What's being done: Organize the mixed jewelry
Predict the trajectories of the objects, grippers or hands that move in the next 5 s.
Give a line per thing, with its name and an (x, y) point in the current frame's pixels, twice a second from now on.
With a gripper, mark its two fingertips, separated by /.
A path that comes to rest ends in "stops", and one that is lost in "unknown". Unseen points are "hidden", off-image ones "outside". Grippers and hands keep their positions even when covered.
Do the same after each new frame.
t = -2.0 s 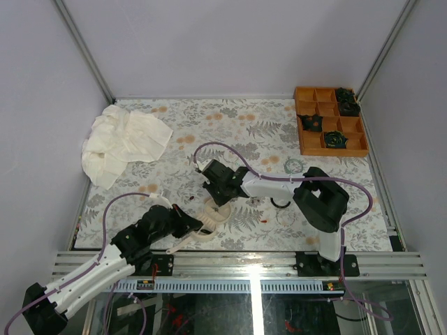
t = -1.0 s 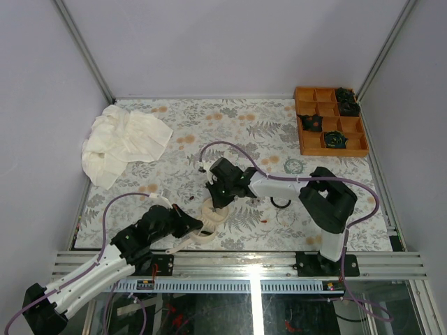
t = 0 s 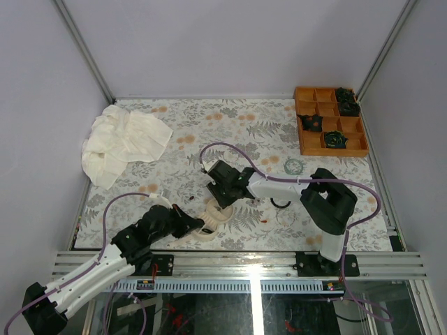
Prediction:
round beige jewelry case: (213, 219) (213, 219) (211, 220) (208, 224) (205, 227) stops
thin silver necklace: (218, 208) (218, 208) (216, 210) (213, 215) (211, 219) stops
robot's left gripper: (203, 224)/(203, 224) (203, 224)/(203, 224) (203, 224)/(203, 224) (203, 224)/(203, 224) (203, 224)/(203, 224) (203, 224)/(203, 224) (202, 223)/(202, 223) (198, 221)/(202, 219) (196, 218)/(199, 216) (194, 221)/(195, 220) (196, 227)/(196, 227)
robot's right gripper: (221, 204)/(226, 200) (222, 203)/(226, 200) (222, 203)/(223, 202) (222, 203)/(222, 203) (219, 212)/(219, 211) (215, 204)/(220, 201) (223, 202)/(231, 197) (228, 206)/(236, 200) (224, 210)/(232, 204) (219, 210)/(226, 204) (223, 209)/(232, 203)

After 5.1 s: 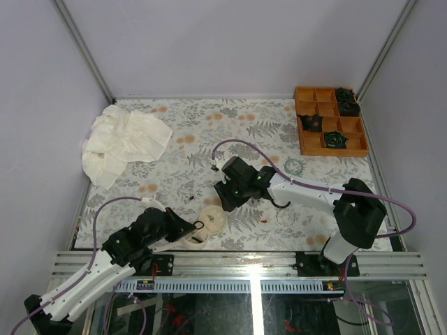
thin silver necklace: (211, 218) (210, 218) hidden hidden hidden hidden (213, 220) (213, 217) (214, 215) (214, 212) (216, 210)
robot's right gripper: (224, 209)/(232, 203) (221, 207)/(230, 201) (211, 211)/(218, 204) (209, 218)/(215, 212) (210, 220)/(215, 215) (212, 219)/(213, 218) (213, 213)/(214, 213) (210, 202)/(211, 201) (210, 193)/(211, 192) (214, 191)/(215, 190) (221, 186)/(222, 185)

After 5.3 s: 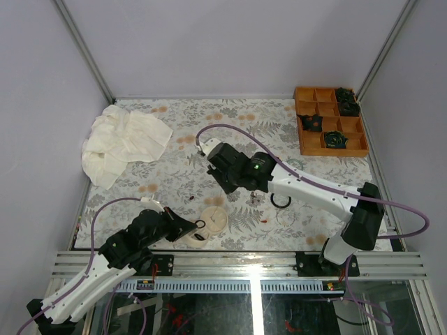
thin silver necklace: (217, 208) (225, 181) (241, 169) (249, 171) (256, 177) (263, 192) (263, 193) (264, 191) (265, 188) (266, 184) (269, 178)
robot's right gripper: (223, 184)/(224, 183) (226, 160)/(227, 160) (251, 139)/(253, 139) (262, 142)/(263, 142) (256, 162)/(267, 158) (265, 186)/(272, 184) (263, 188)/(269, 186) (262, 187)/(269, 185) (270, 186)/(278, 185) (271, 183)/(278, 182) (273, 175)/(280, 174)

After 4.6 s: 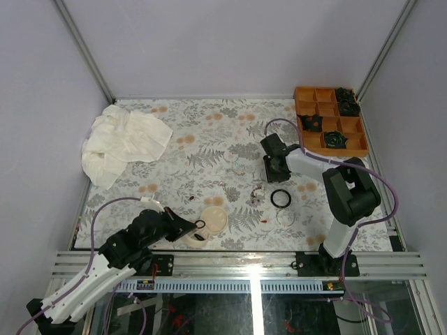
thin silver necklace: (267, 184) (270, 178) (270, 176) (270, 175) (270, 173) stops
robot's right gripper: (272, 182)/(279, 181) (272, 173)/(279, 172) (272, 174)/(279, 174) (273, 176)/(278, 175) (277, 173)/(277, 173) (277, 165)/(277, 165) (248, 180)/(248, 180) (232, 198)/(232, 198) (224, 203)/(224, 203) (226, 205)/(226, 205) (222, 206)/(222, 206)

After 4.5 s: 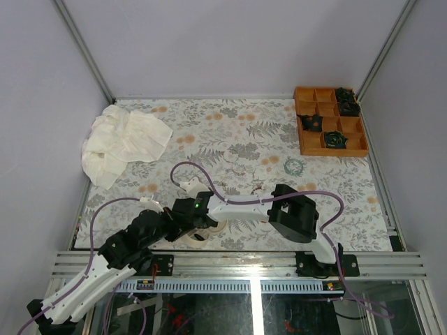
robot's left gripper: (197, 226)/(197, 226) (196, 226)/(196, 226) (196, 227)/(196, 227) (195, 228)/(198, 226) (194, 228)/(198, 225) (189, 226)/(192, 223) (189, 227)/(189, 227) (187, 230)/(187, 230) (194, 221)/(195, 220) (208, 204)/(211, 202) (213, 206)/(216, 204)
robot's right gripper: (226, 205)/(226, 205) (222, 207)/(222, 207) (225, 207)/(225, 207) (225, 209)/(225, 209) (225, 209)/(225, 209) (224, 208)/(224, 208) (226, 209)/(226, 209) (225, 209)/(225, 209) (226, 196)/(226, 196) stops

